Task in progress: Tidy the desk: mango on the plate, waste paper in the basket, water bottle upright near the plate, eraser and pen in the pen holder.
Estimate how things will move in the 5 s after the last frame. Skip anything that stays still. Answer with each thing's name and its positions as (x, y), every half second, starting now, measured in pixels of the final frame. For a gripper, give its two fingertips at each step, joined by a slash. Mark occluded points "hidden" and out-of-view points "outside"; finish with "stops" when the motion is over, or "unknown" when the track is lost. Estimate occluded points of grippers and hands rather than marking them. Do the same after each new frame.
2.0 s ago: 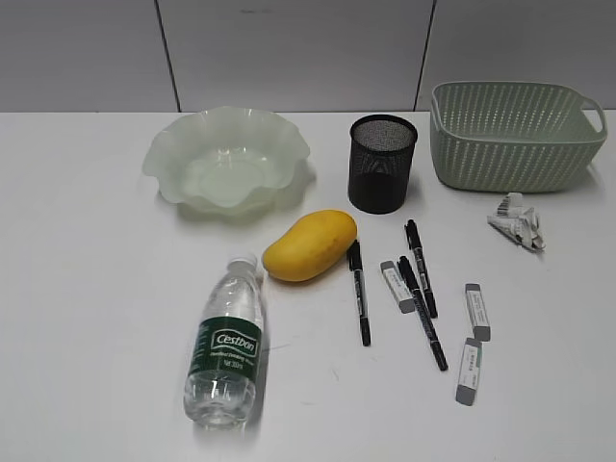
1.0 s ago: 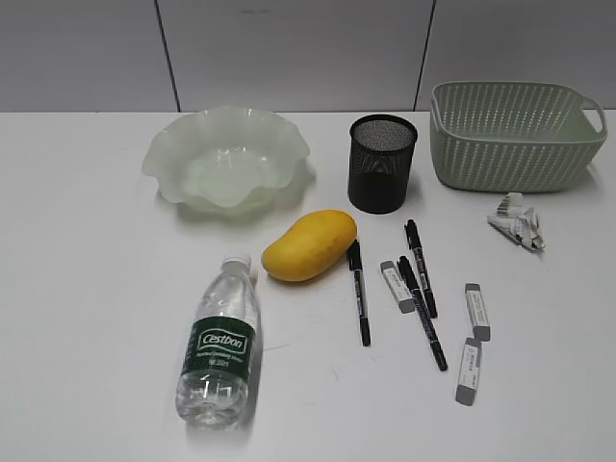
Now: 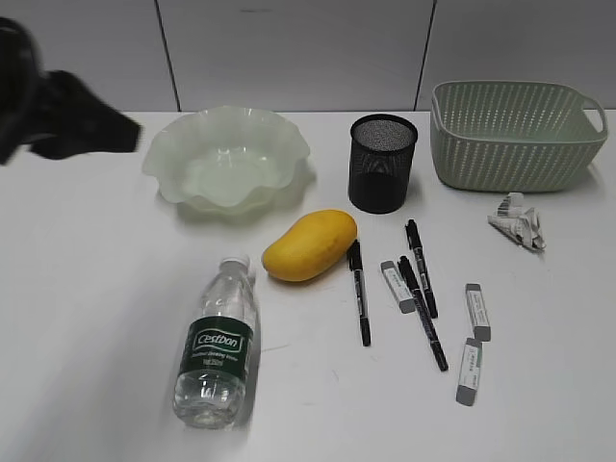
yellow mango: (309, 245) (309, 245) (308, 249) (284, 167) (250, 105) (245, 159) (249, 168) stops
robot's left gripper: (116, 131)/(139, 140) (299, 190)/(332, 226) (299, 220)/(327, 257) (300, 130)/(334, 163) (226, 120)/(261, 142) (222, 100)/(260, 125) (131, 28)/(162, 43) outside outside stops
robot's right gripper: outside outside outside outside outside outside outside outside outside outside (529, 222)/(577, 218)

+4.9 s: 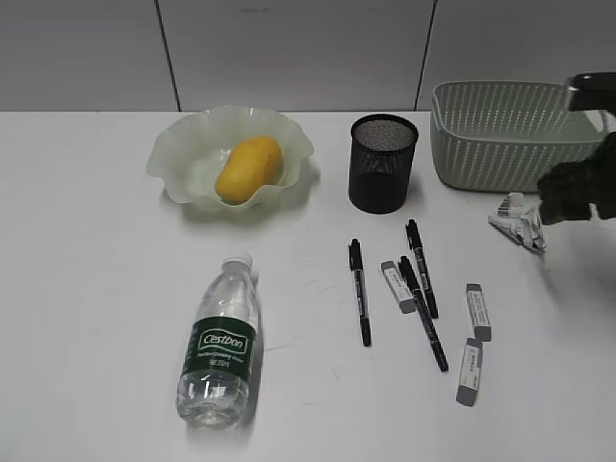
crumpled waste paper: (517, 223) (530, 213) (559, 58) hidden hidden hidden hidden hidden hidden hidden hidden
water bottle with green label: (219, 344) (219, 344) (219, 344) (219, 344) (218, 341) (205, 305) (191, 270) (179, 236) (200, 231) stops
robot's left gripper: outside outside outside outside outside (172, 245)/(226, 252) (210, 259)/(239, 263) (152, 203)/(179, 210) (173, 185)/(216, 208) outside outside
robot's right gripper: (545, 216)/(596, 213) (536, 213)/(537, 213) (525, 102)/(569, 100) outside outside outside outside outside outside outside (388, 66)/outside

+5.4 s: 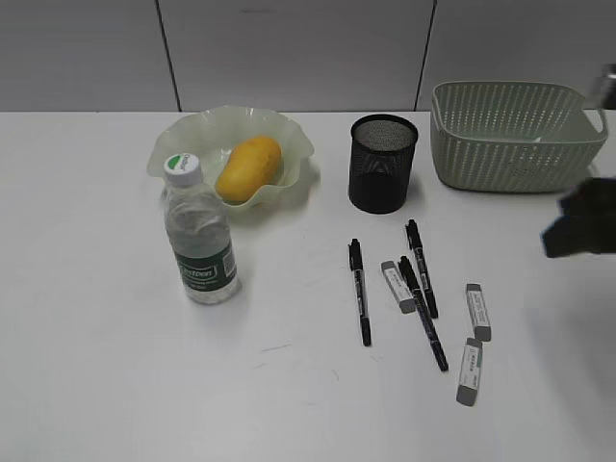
black marker pen: (422, 269) (422, 269) (424, 208) (418, 128) (398, 137) (378, 146) stops
black marker pen: (359, 292) (359, 292) (359, 292) (359, 292) (359, 292) (359, 292) (359, 292) (359, 292) (359, 292) (401, 134) (412, 87)
robot's left gripper: outside outside outside outside outside outside outside (332, 166)/(370, 185) (337, 238)/(369, 245) (359, 191)/(368, 193) outside
robot's right gripper: (536, 239)/(575, 237) (391, 228)/(422, 224) (422, 229)/(428, 228) outside (375, 94)/(412, 87) outside outside stops

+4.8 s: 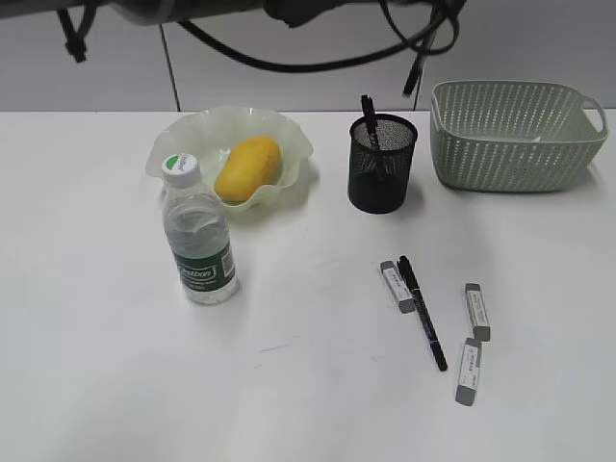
black marker pen: (425, 45) (398, 131) (383, 150) stops
black marker pen: (423, 313) (423, 313) (423, 313) (423, 313) (423, 313) (423, 313) (423, 313) (424, 312) (428, 310) (429, 263) (429, 92)
grey and white eraser: (469, 372) (469, 372) (469, 372) (469, 372) (469, 372) (469, 372) (469, 372) (469, 372) (469, 372) (494, 376) (586, 390)
robot's left gripper: outside (426, 70)/(434, 73) (325, 26)/(363, 39) outside outside stops
robot's right gripper: outside outside outside outside outside/(397, 2) (433, 211)/(469, 205) (397, 278)/(426, 273) (402, 278)/(422, 274) (409, 257)/(428, 252) (403, 273)/(422, 269) (410, 80)/(419, 78)

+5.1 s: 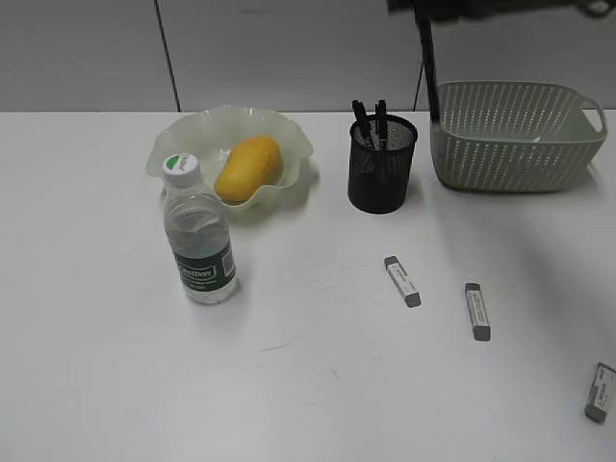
black marker pen: (429, 64) (386, 83) (387, 153) (393, 155) (393, 155) (393, 155) (393, 155) (393, 155) (384, 154) (375, 153) (370, 153)
grey and white eraser: (403, 281) (403, 281) (403, 281) (403, 281) (403, 281) (403, 281) (401, 281) (392, 270) (387, 231) (382, 192) (379, 175)
robot's left gripper: outside outside outside outside (291, 88)/(319, 100) (367, 240)/(408, 243) (373, 261)/(410, 261) (387, 250)/(399, 251) (411, 32)/(424, 34) (369, 79)/(404, 87) outside
robot's right gripper: outside (363, 88)/(372, 86) (462, 30)/(511, 14) outside stops

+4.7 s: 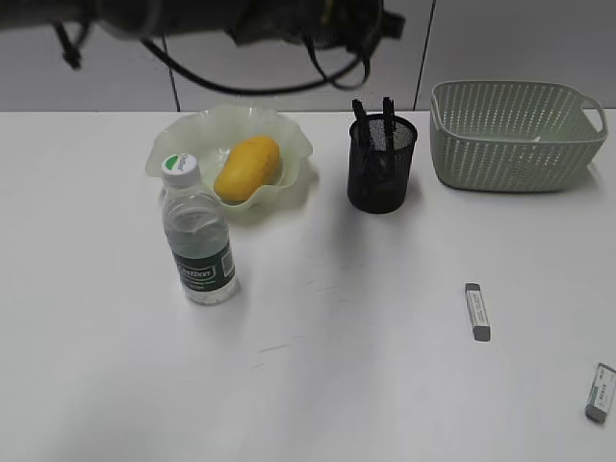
black marker pen: (371, 153) (369, 153) (369, 153) (369, 153) (369, 153) (369, 153) (374, 152) (380, 151) (386, 150) stops
grey and white eraser: (601, 393) (601, 393) (601, 393) (601, 393) (599, 392) (591, 389) (532, 323) (461, 240) (390, 157) (376, 150) (381, 167)
robot's left gripper: (327, 8)/(365, 14) outside outside stops
robot's right gripper: outside outside outside outside (574, 382)/outside (574, 369)/(614, 382) (538, 232)/(554, 237) (433, 52)/(446, 51) (366, 120)/(390, 111) (533, 112)/(583, 99) outside

